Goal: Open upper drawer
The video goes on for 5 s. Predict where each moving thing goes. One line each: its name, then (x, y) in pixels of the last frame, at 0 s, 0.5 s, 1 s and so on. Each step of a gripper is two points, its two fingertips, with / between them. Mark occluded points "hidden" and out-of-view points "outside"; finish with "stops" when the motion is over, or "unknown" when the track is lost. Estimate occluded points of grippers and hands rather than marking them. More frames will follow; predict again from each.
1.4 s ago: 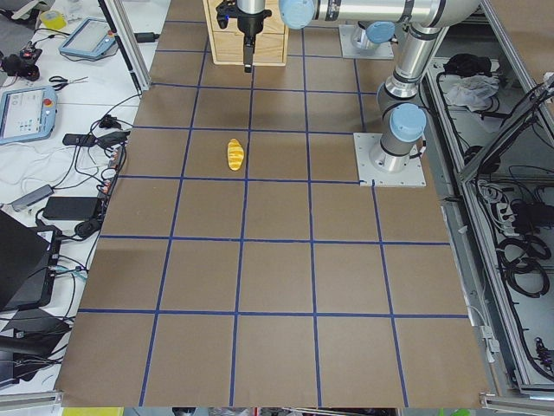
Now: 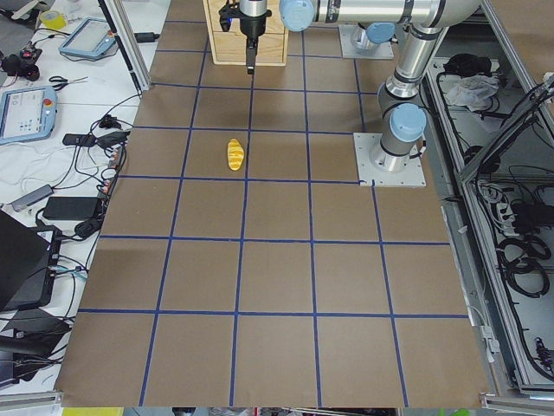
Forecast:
black robot gripper: (250, 74)/(250, 69) (247, 70)/(247, 66) (244, 67)/(244, 63) (242, 61)/(242, 57) (240, 46)/(240, 42) (239, 36)/(239, 33) stops

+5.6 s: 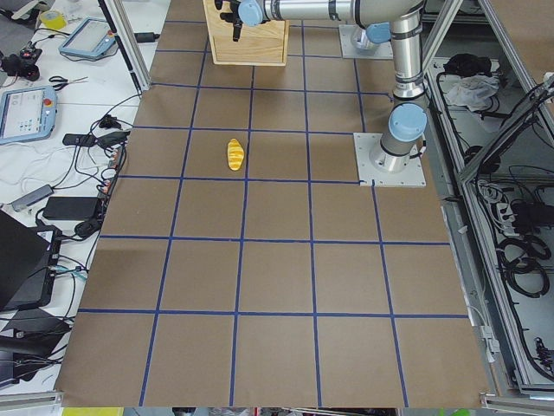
wooden drawer with black handle: (245, 17) (244, 20) (243, 23) (243, 25) (242, 27) stops
black robot gripper: (235, 41)/(235, 37) (230, 45)/(231, 41) (226, 49)/(226, 45) (222, 53)/(223, 50) (219, 57)/(220, 53) (220, 59)/(221, 56) (221, 59)/(222, 55) (222, 58)/(223, 55) (225, 59)/(226, 55) (229, 59)/(229, 55) (234, 63)/(234, 59)

